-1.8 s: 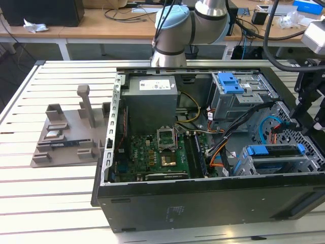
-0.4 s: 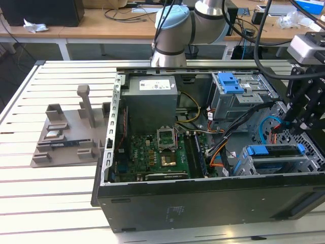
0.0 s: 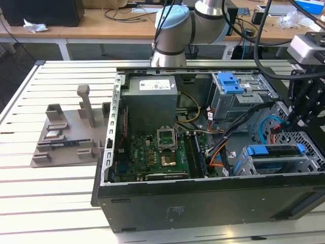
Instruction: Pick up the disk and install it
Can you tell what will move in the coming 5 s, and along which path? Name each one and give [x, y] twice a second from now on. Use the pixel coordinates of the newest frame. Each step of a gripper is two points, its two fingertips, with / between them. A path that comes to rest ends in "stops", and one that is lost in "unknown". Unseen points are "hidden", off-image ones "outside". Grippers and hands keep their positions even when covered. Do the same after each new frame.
gripper: [286, 125]/[289, 130] [287, 126]/[288, 129] [288, 128]/[290, 131] [289, 137]/[291, 140] [287, 141]/[289, 143] [286, 141]/[287, 144] [285, 142]/[286, 145] [284, 142]/[286, 145] stops

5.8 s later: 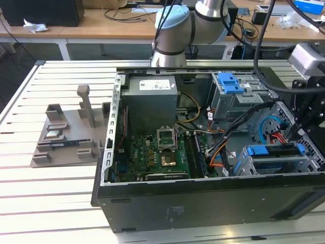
gripper: [290, 136]/[290, 136] [295, 129]/[295, 129] [298, 125]/[298, 125] [298, 124]/[299, 125] [299, 124]/[299, 124] [296, 121]/[301, 128] [285, 116]/[291, 124] [280, 121]/[285, 129] [281, 122]/[284, 127] [282, 124]/[283, 126] [285, 131]/[287, 134]

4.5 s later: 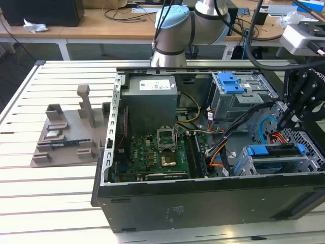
blue SATA data cable: [269, 126] [270, 130] [269, 132] stops
gripper: [282, 124]/[283, 126] [285, 131]/[287, 134] [284, 136]/[286, 138] [281, 141]/[282, 143] [281, 141]/[282, 144] [282, 144]/[284, 146] [281, 145]/[282, 148] [280, 145]/[281, 147] [280, 145]/[281, 147] [278, 141]/[279, 144] [278, 142]/[279, 145]

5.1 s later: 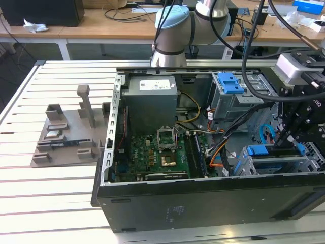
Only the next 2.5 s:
gripper: [278, 142]/[279, 145] [277, 142]/[279, 145] [278, 139]/[282, 144] [282, 137]/[283, 138] [285, 134]/[285, 134] [285, 134]/[285, 134]

